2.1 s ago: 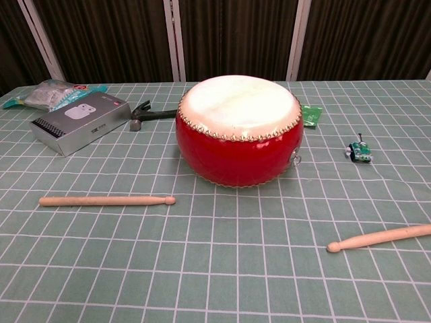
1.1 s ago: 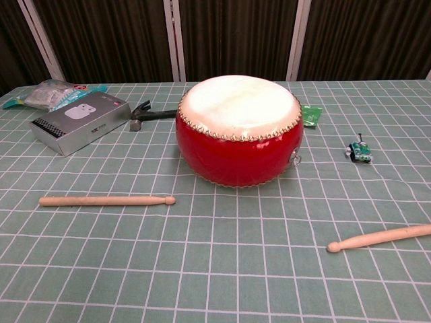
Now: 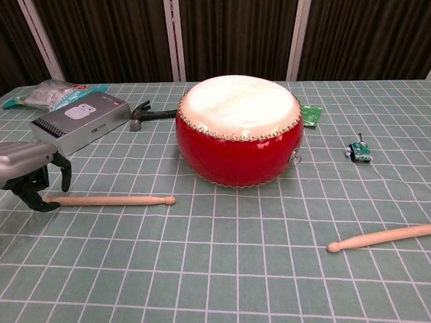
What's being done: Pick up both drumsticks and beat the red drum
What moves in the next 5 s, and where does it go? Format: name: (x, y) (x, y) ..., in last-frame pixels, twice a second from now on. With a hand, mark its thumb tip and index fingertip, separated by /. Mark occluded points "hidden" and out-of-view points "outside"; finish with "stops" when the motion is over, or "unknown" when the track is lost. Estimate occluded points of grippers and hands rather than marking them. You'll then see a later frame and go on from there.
wooden drumstick: (107, 201) (108, 201) (106, 182) (82, 120) (64, 79) (62, 73) (61, 73) (61, 72) (61, 71) (60, 69) (59, 56)
wooden drumstick: (400, 234) (400, 234) (400, 234) (400, 234) (400, 234) (400, 234) (400, 234) (400, 234) (402, 235) (409, 225) (426, 141)
left robot hand: (59, 205)/(65, 190) (69, 205)/(72, 195) (67, 186)/(69, 176) (34, 135)/(36, 121) (12, 102)/(13, 86) (10, 97)/(11, 80) (10, 97)/(10, 80) (9, 96)/(10, 79) (9, 95)/(9, 79) (8, 94)/(8, 77) (6, 84)/(6, 66)
right robot hand: outside outside outside outside outside (430, 232)/(429, 208) (430, 234)/(428, 212) (430, 236)/(426, 219) (430, 236)/(428, 224) (430, 236)/(428, 224) outside

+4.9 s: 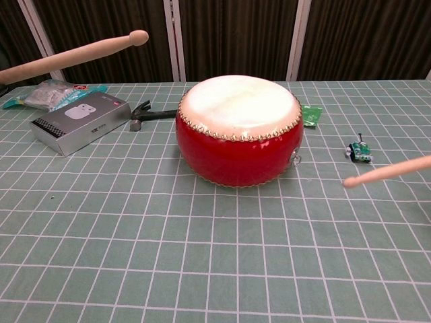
wooden drumstick: (61, 61) (52, 38) (64, 0) (124, 11) (154, 16) (156, 3) (145, 0) (139, 0) (137, 0) (139, 0) (159, 8)
wooden drumstick: (424, 162) (430, 59) (430, 53) (426, 60) (386, 74) (354, 84) (337, 55) (323, 46) (319, 98) (364, 65) (414, 13)
left robot hand: (7, 89)/(7, 71) (4, 65)/(2, 47) (18, 19)/(15, 1) (81, 40)/(79, 23) (114, 42)/(112, 26) (121, 28)/(119, 13) (113, 15)/(109, 5) (108, 0)/(104, 0) outside outside (120, 15)/(118, 9)
right robot hand: outside outside outside outside (423, 85)/(425, 69) (391, 98)/(391, 83) (367, 71)/(371, 55) (350, 64)/(354, 48) (351, 97)/(349, 84) (364, 83)/(360, 70) outside

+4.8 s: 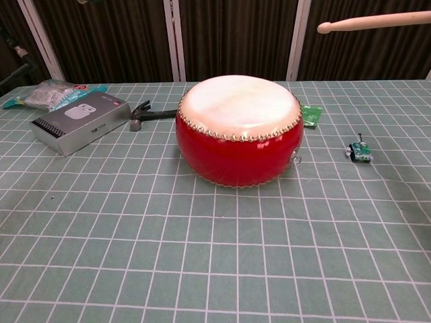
wooden drumstick: (145, 0) (180, 21) (154, 90) (168, 28) (159, 3) (144, 0) (139, 0) (153, 0) (159, 63) (170, 69) (133, 59)
wooden drumstick: (406, 19) (427, 3) (430, 3) (430, 1) (393, 49) (362, 92) (383, 69) (427, 13) (430, 8) (430, 6) (430, 28)
left robot hand: (110, 0)/(106, 0) (135, 36)/(135, 24) (114, 100)/(116, 89) (127, 47)/(126, 33) outside outside outside (122, 24)/(120, 7) (119, 78)/(120, 64) (128, 83)/(129, 69) (90, 74)/(91, 57)

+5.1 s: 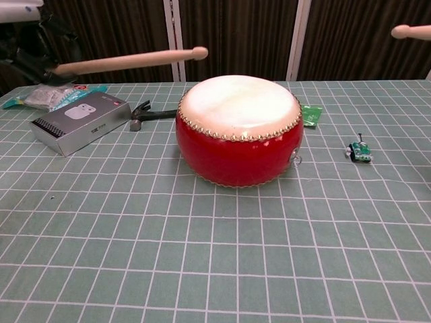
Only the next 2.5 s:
wooden drumstick: (118, 63) (78, 141) (95, 171) (120, 223) (120, 251) (120, 252)
wooden drumstick: (430, 36) (430, 118) (430, 184) hidden (430, 222) (430, 251)
left robot hand: (75, 78)/(77, 61) (34, 148)/(38, 135) (55, 178)/(58, 166) (61, 208)/(78, 180) (53, 217)/(83, 171) (36, 203)/(72, 129)

